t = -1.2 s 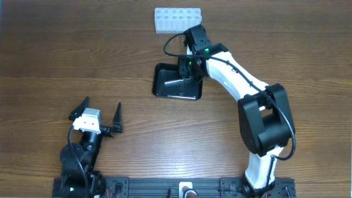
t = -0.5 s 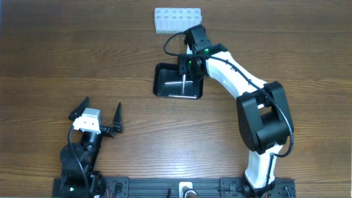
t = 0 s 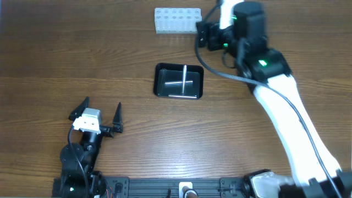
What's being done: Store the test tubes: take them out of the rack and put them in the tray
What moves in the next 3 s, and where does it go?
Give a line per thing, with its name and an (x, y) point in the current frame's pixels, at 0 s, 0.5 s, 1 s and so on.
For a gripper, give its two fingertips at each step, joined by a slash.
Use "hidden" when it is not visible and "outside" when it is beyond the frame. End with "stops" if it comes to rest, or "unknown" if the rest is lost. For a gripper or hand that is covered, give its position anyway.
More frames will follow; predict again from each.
right gripper: (200, 44)/(228, 46) (250, 70)/(293, 71) (247, 82)/(286, 82) (243, 93)/(279, 93) (241, 100)/(275, 100) stops

